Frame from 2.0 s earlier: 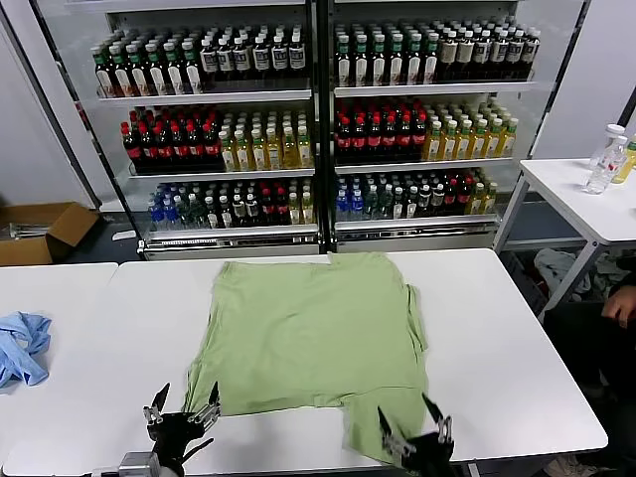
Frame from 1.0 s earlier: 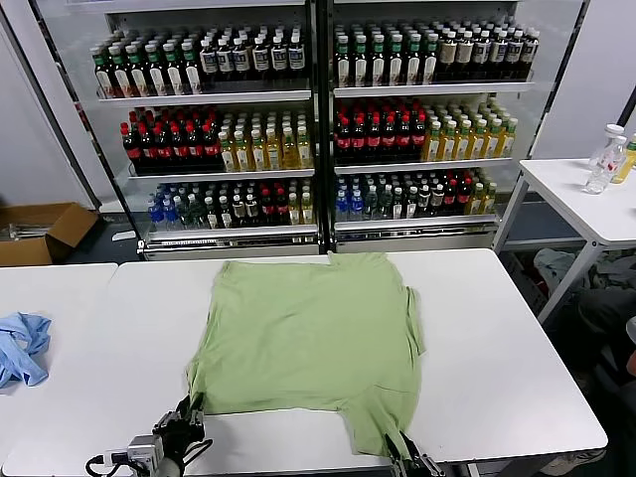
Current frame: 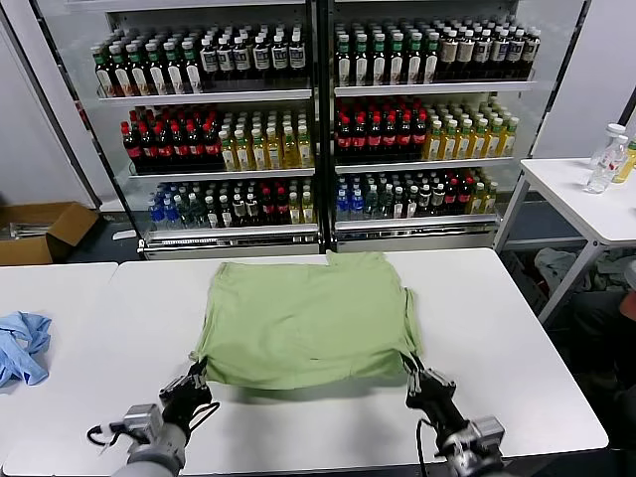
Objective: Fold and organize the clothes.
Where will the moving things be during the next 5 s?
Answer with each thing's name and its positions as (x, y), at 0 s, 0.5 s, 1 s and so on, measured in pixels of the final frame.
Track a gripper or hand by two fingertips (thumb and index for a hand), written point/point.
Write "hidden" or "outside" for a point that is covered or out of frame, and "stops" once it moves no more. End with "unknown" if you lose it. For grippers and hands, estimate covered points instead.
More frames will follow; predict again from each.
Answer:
light green shirt: (309, 321) (309, 308) (309, 308) (309, 308) (309, 308) (311, 314) (319, 341) (321, 358) stops
human hand: (622, 308)/(634, 290) (598, 289)/(613, 279) (594, 283)/(608, 281) (585, 309)/(602, 302) (597, 318)/(614, 306) (611, 330)/(626, 316) outside outside outside (583, 258)/(615, 251) (582, 275)/(628, 251)
robot's left gripper: (200, 362)/(203, 362) (196, 326)/(198, 326) (193, 317)/(205, 316) (169, 334)/(203, 328) (191, 340)/(212, 336) (209, 346)/(211, 345) (203, 381)/(206, 380) (193, 417)/(205, 416) (182, 374)/(218, 373) (197, 319)/(233, 319) (198, 308)/(232, 308)
robot's right gripper: (405, 340)/(402, 341) (394, 306)/(391, 307) (399, 304)/(380, 309) (423, 331)/(387, 337) (410, 344)/(392, 346) (413, 345)/(410, 345) (436, 371)/(432, 372) (456, 377)/(435, 383) (448, 327)/(410, 335) (414, 284)/(382, 287) (399, 272)/(369, 273)

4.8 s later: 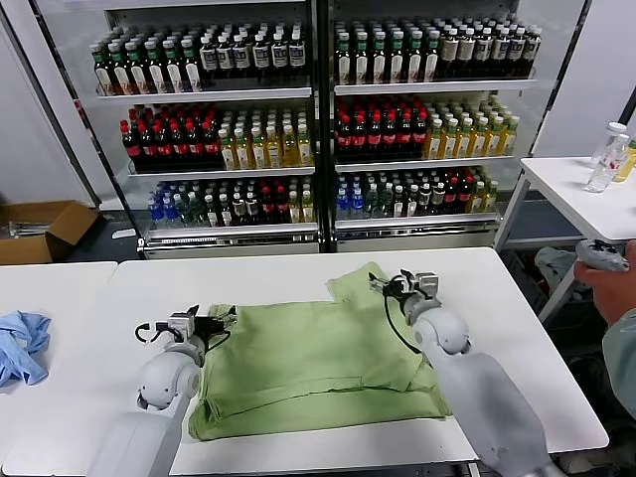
light green shirt: (321, 361) (321, 361) (321, 361) (321, 361) (319, 363) (320, 379) (321, 383) (323, 384) (321, 383) (275, 379) (234, 375)
human hand: (577, 264)/(629, 244) (588, 291)/(627, 260) (606, 282)/(631, 260) (624, 273)/(634, 260) outside outside outside outside outside outside (624, 299)/(633, 283)
robot's left gripper: (198, 307)/(233, 308) (199, 311)/(232, 312) (217, 318)/(231, 318) (227, 308)/(229, 307) (216, 306)/(218, 306) (213, 345)/(215, 345) (203, 357)/(216, 358) (183, 375)/(223, 375) (198, 389)/(222, 388) (192, 386)/(195, 385) (90, 344)/(94, 344)
robot's right gripper: (403, 271)/(372, 272) (385, 278)/(362, 279) (370, 285)/(364, 285) (369, 272)/(367, 272) (390, 272)/(388, 272) (415, 322)/(413, 322) (426, 354)/(411, 356) (449, 371)/(411, 377) (456, 377)/(417, 383) (462, 377)/(422, 383) (459, 366)/(419, 373)

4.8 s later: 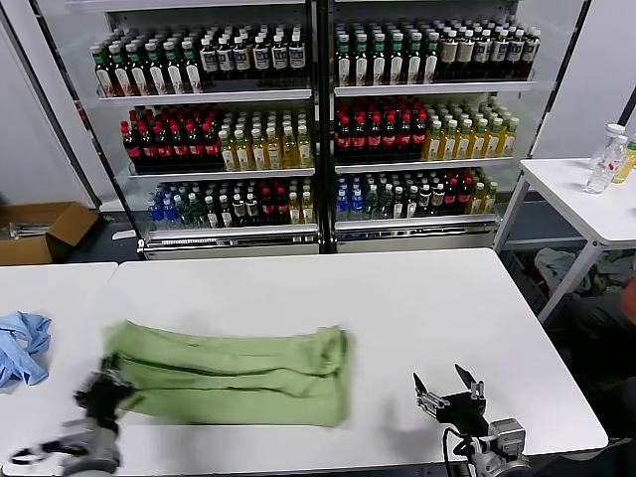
light green shirt: (231, 375) (240, 376) (249, 378) (249, 379) (249, 379) (249, 379) (258, 377) (218, 369) (212, 359) (248, 351) (299, 347)
human hand: (624, 299)/(633, 283) outside outside outside (602, 333)/(619, 328) (623, 336)/(634, 333) (601, 345)/(626, 338) (613, 315)/(629, 304) outside outside outside
robot's left gripper: (136, 362)/(140, 361) (138, 336)/(141, 335) (263, 343)/(266, 342) (288, 359)/(310, 359) (207, 354)/(244, 349) (186, 372)/(218, 362) (212, 368)/(222, 362) (209, 355)/(210, 353) (109, 326)/(111, 324) (214, 320)/(216, 319) (336, 325)/(341, 324)
robot's right gripper: (459, 369)/(419, 376) (461, 364)/(420, 371) (464, 363)/(424, 369) (466, 362)/(426, 368) (462, 362)/(422, 368) (464, 364)/(424, 370) (469, 364)/(429, 369) (473, 361)/(432, 366) (467, 355)/(426, 361) (475, 352)/(433, 356) (483, 341)/(440, 346)

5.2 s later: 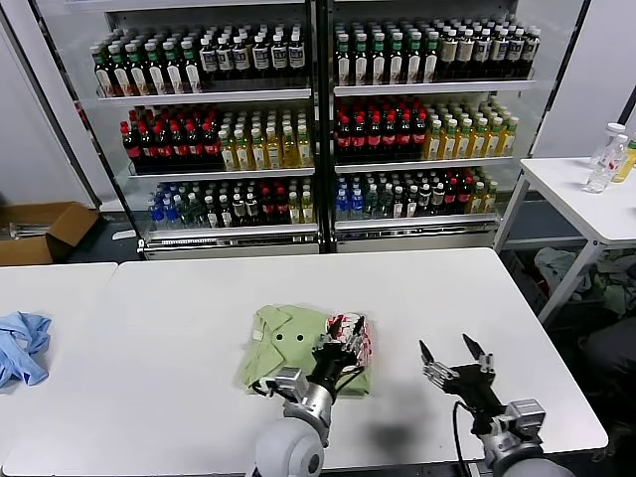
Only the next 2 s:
light green shirt: (307, 351) (307, 351) (314, 348) (338, 340) (357, 336)
robot's left gripper: (346, 325)/(359, 324) (268, 320)/(305, 316) (202, 340)/(243, 332) (189, 348)/(233, 340) (197, 352)/(242, 347)
robot's right gripper: (476, 339)/(434, 344) (412, 338)/(376, 340) (365, 333)/(343, 333) (379, 318)/(375, 318) (426, 305)/(410, 309)

